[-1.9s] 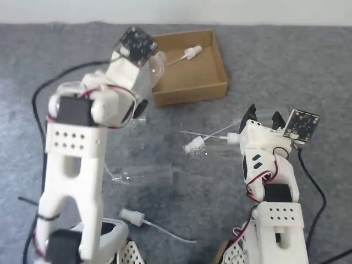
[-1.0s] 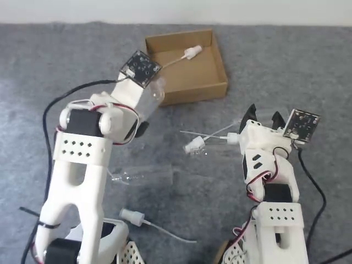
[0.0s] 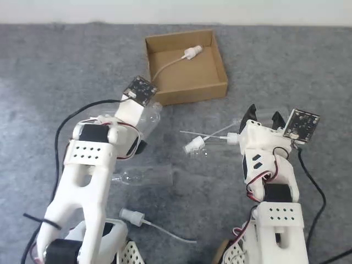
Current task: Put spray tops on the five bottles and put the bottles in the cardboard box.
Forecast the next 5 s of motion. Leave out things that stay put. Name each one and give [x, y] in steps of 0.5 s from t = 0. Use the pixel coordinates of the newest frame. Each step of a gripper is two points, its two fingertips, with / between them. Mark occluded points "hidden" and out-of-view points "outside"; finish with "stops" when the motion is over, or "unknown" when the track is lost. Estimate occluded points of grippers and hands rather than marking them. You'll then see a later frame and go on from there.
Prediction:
clear plastic bottle: [138, 131] [137, 138] [135, 145] [137, 150] stops
cardboard box: [186, 68] [186, 68] [186, 68] [186, 68] [186, 68] [188, 71] [192, 77] [196, 82] [195, 82] [189, 79] [188, 79]
white spray top with curved tube: [181, 59] [181, 59] [181, 59] [181, 59] [181, 59] [198, 71] [209, 87] [208, 102] hidden [205, 78] [206, 59]
left gripper: [126, 133]/[147, 144] [121, 136]/[150, 146] [115, 140]/[154, 149] [98, 143]/[142, 138] [95, 145]/[139, 138] stops
right gripper: [254, 104]/[277, 111] [248, 100]/[273, 105] [243, 95]/[269, 99] [228, 78]/[253, 78] [217, 78]/[239, 76] [214, 89]/[232, 87] [214, 96]/[231, 93] [213, 99]/[234, 96] [211, 97]/[226, 96] [211, 92]/[219, 91] [211, 75]/[220, 74]

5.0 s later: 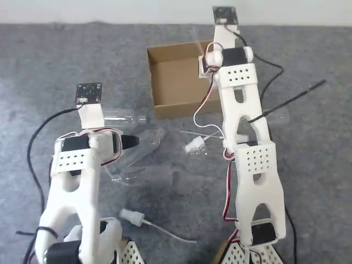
white spray top with curved tube: [206, 59] [214, 55] [210, 65] [210, 107] [217, 136] [224, 137] [230, 131] [235, 126] stops
clear plastic bottle: [117, 118] [117, 118] [117, 118] [117, 118] [117, 118] [114, 118] [111, 117] stops
left gripper: [95, 146]/[139, 140] [95, 146]/[139, 140] [95, 147]/[140, 141] [95, 142]/[138, 139] [107, 127]/[142, 144] [110, 117]/[145, 133] [110, 109]/[147, 117] [113, 104]/[149, 109] [120, 114]/[152, 127] [128, 124]/[155, 146] [135, 132]/[152, 153]
right gripper: [211, 75]/[220, 74] [218, 70]/[227, 69] [216, 84]/[225, 82] [215, 124]/[224, 120] [223, 153]/[233, 149] [229, 154]/[239, 151] [234, 149]/[245, 146] [239, 144]/[249, 142] stops

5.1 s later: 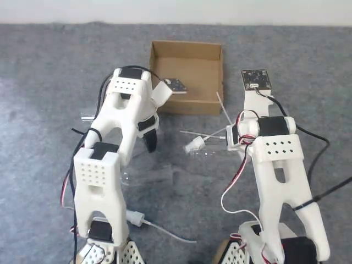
clear plastic bottle: [136, 145] [130, 130] [115, 120] [111, 123] [109, 128] [103, 132] stops
white spray top with curved tube: [234, 127] [234, 127] [230, 134] [225, 144] [211, 165] [204, 178] [204, 178] [212, 171] [221, 164] [219, 166] [219, 161]
white spray top with straight tube: [219, 137] [219, 137] [219, 137] [219, 137] [219, 137] [219, 137] [219, 137] [220, 132] [221, 128] stops
left gripper: [135, 133]/[151, 152] [132, 118]/[149, 135] [114, 104]/[138, 112] [105, 100]/[134, 101] [97, 106]/[128, 103] [85, 112]/[115, 106] stops
right gripper: [238, 145]/[249, 142] [238, 145]/[249, 142] [235, 150]/[245, 147] [232, 159]/[242, 154] [216, 167]/[230, 161] [204, 168]/[226, 161] [205, 172]/[227, 162] [211, 167]/[232, 157] [218, 163]/[238, 152] [230, 157]/[252, 149] [229, 146]/[254, 144]

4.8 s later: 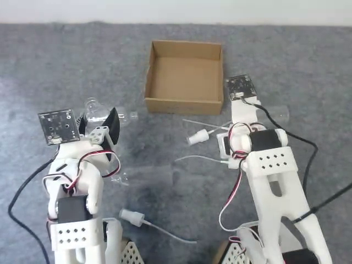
clear plastic bottle: [103, 133] [103, 133] [103, 133] [103, 133] [103, 133] [103, 133] [103, 133] [103, 133] [103, 133] [105, 134] [115, 139]
white spray top with curved tube: [219, 161] [219, 161] [219, 163] [219, 164] [219, 168] [219, 175] [219, 182] [219, 186] stops
white spray top with straight tube: [221, 128] [221, 128] [221, 130] [221, 131] [223, 134] [225, 141] [227, 148] [228, 151] [229, 148] [225, 139] [220, 122]
white spray top with curved tube: [210, 133] [210, 133] [210, 133] [210, 133] [211, 136] [213, 144] [215, 152] [216, 155] [213, 152] stops
clear plastic bottle: hidden hidden hidden [254, 148] [254, 150] [256, 155] [258, 160] [258, 161] [256, 159] stops
left gripper: [84, 113]/[115, 107] [84, 113]/[115, 107] [84, 113]/[115, 107] [84, 113]/[115, 107] [84, 113]/[115, 107] [84, 113]/[115, 107] [84, 113]/[115, 107] [84, 113]/[115, 107] [84, 113]/[115, 107] [86, 114]/[117, 109] [101, 117]/[133, 117]
right gripper: [230, 155]/[254, 150] [229, 133]/[254, 135] [227, 129]/[249, 137] [227, 128]/[246, 140] [231, 131]/[247, 144] [233, 136]/[247, 148] [235, 142]/[247, 151] [235, 142]/[247, 150] [233, 136]/[246, 140] [230, 122]/[243, 125] [226, 97]/[241, 97]

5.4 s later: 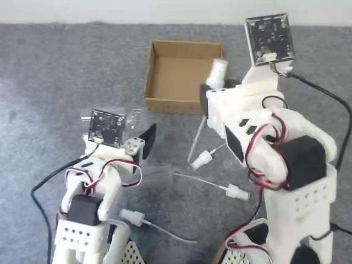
clear plastic bottle: [133, 141] [141, 142] [149, 143] [154, 143] stops
white spray top with straight tube: [209, 102] [194, 90] [179, 78] [166, 79] [163, 88] [165, 81] [166, 85] [166, 92] [162, 106] [162, 118] [160, 123]
left gripper: [124, 117]/[156, 123] [134, 116]/[165, 124] [144, 115]/[174, 125] [150, 114]/[179, 126] [150, 114]/[179, 126] [150, 114]/[179, 126] [150, 114]/[179, 126] [150, 114]/[179, 126] [150, 114]/[179, 126] [152, 115]/[180, 127] [151, 117]/[179, 129]
right gripper: [206, 86]/[225, 82] [189, 72]/[209, 66] [173, 59]/[193, 51] [160, 62]/[179, 52] [155, 76]/[174, 64] [157, 69]/[177, 55] [158, 73]/[178, 61] [159, 79]/[179, 70] [155, 93]/[173, 85] [156, 105]/[173, 97] [155, 117]/[180, 105]

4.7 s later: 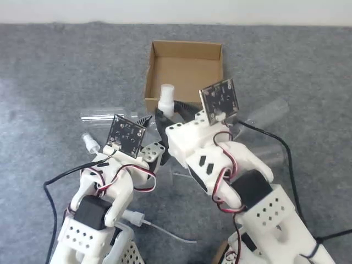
clear plastic bottle: [156, 144] [152, 146] [146, 160] [134, 147] [140, 108] [146, 69] [149, 48] [149, 43] [152, 41] [156, 42] [161, 47]
white spray top with straight tube: [162, 122] [159, 124] [150, 140] [134, 125] [140, 87] [146, 49] [147, 28] [147, 25] [149, 24] [154, 27] [159, 34]
left gripper: [152, 116]/[181, 128] [150, 118]/[178, 130] [142, 130]/[171, 144] [123, 116]/[158, 122] [128, 80]/[162, 85] [134, 45]/[166, 48] [136, 28]/[167, 28] [137, 23]/[166, 24] [142, 21]/[168, 21] [147, 25]/[171, 25] [151, 32]/[174, 33]
right gripper: [157, 109]/[174, 102] [155, 122]/[183, 107] [164, 130]/[195, 111] [182, 117]/[213, 103] [182, 122]/[211, 109] [183, 128]/[210, 116] [185, 128]/[212, 118] stops

